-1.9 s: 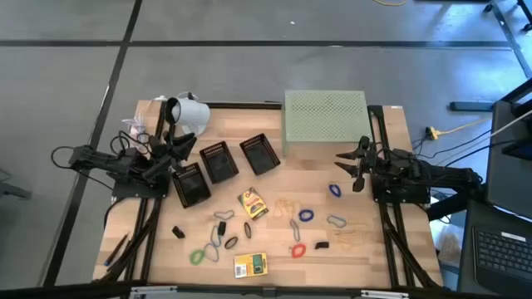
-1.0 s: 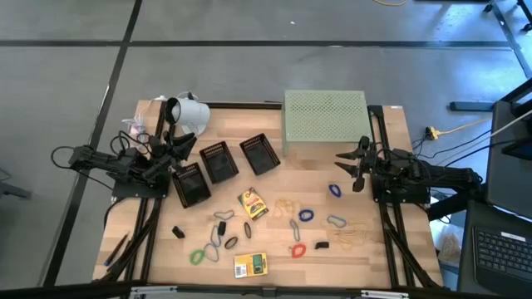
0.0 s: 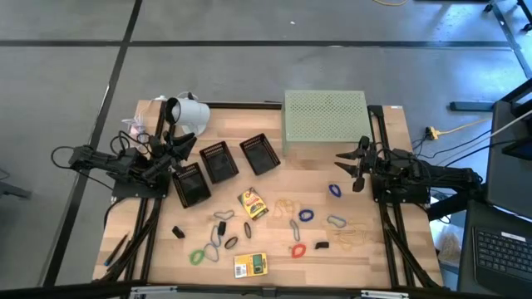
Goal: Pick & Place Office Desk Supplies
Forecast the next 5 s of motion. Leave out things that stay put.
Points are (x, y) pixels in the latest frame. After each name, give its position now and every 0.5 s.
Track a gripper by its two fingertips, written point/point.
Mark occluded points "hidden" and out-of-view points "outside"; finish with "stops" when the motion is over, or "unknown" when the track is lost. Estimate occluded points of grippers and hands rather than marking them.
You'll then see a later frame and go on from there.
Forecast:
robot's left gripper: (195, 134)/(197, 138) (195, 134)/(197, 138) (193, 131)/(194, 134) (193, 131)/(195, 135) (194, 126)/(199, 134) (223, 152)/(226, 160) (243, 188)/(244, 197) (245, 221)/(248, 228) (195, 240)/(204, 244) (174, 239)/(183, 242) (177, 232)/(186, 234)

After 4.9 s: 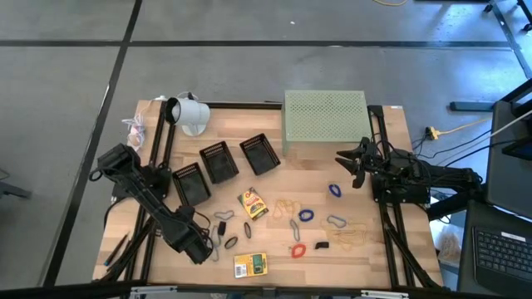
robot's left gripper: (176, 232)/(186, 234) (178, 232)/(187, 234) (184, 234)/(184, 234) (208, 211)/(208, 211) (197, 183)/(197, 183) (194, 184)/(197, 185) (195, 184)/(201, 186) (246, 202)/(250, 207) (252, 217)/(253, 228) (253, 220)/(250, 230) (250, 227)/(249, 229)

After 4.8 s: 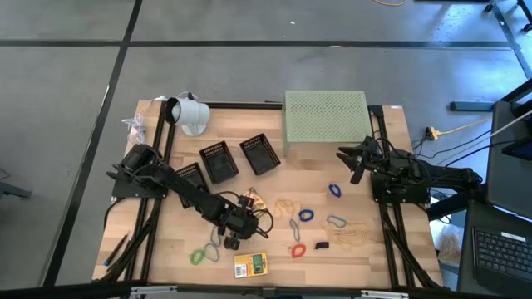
robot's left gripper: (252, 222)/(249, 230) (247, 217)/(247, 217) (202, 181)/(202, 182) (183, 188)/(184, 189) (183, 192)/(187, 197) (233, 202)/(237, 207) (233, 213)/(236, 222) (229, 210)/(232, 219) (227, 209)/(231, 218) (229, 213)/(229, 214) (239, 209)/(239, 210)

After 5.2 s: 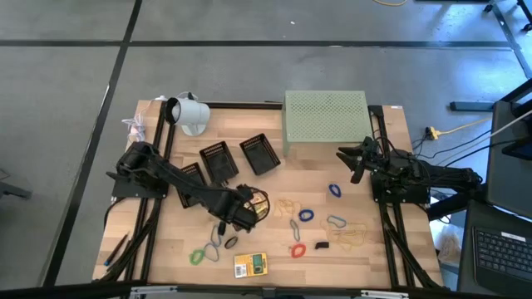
small black clip: (221, 228) (221, 228) (221, 228) (221, 228) hidden hidden hidden hidden hidden (288, 188) (286, 183)
robot's left gripper: (235, 200)/(235, 200) (211, 186)/(211, 186) (191, 184)/(191, 184) (189, 184)/(193, 187) (215, 201)/(219, 205) (220, 224)/(226, 228) (219, 222)/(226, 228) (223, 222)/(224, 222) (258, 200)/(258, 200) (294, 183)/(294, 183) (295, 186)/(295, 186)

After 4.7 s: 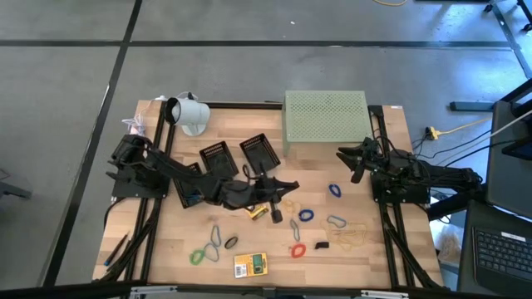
small black clip: (295, 185) (279, 181) hidden hidden hidden hidden (199, 188) (199, 188) (199, 188) hidden hidden
dark oval hair clip: (231, 243) (231, 243) (231, 243) (231, 243) (231, 243) hidden hidden hidden hidden (284, 193) (290, 185)
robot's left gripper: (298, 185)/(298, 185) (281, 180)/(281, 180) (217, 188)/(217, 188) (191, 185)/(195, 189) (205, 189)/(211, 194) (234, 217)/(238, 224) (228, 234)/(231, 241) (228, 234)/(229, 238) (248, 225)/(248, 225) (283, 190)/(283, 191) (304, 182)/(304, 182)

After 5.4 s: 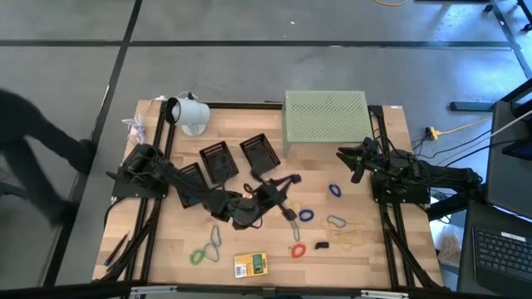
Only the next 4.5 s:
dark oval hair clip: (295, 179) (283, 196) hidden hidden hidden hidden hidden (194, 191) stops
robot's left gripper: (293, 175)/(293, 175) (284, 194)/(284, 194) (257, 196)/(258, 197) (200, 187)/(200, 187) (183, 186)/(186, 187) (205, 199)/(211, 201) (215, 232)/(221, 233) (210, 236)/(216, 237) (213, 235)/(213, 235) (246, 214)/(246, 214)

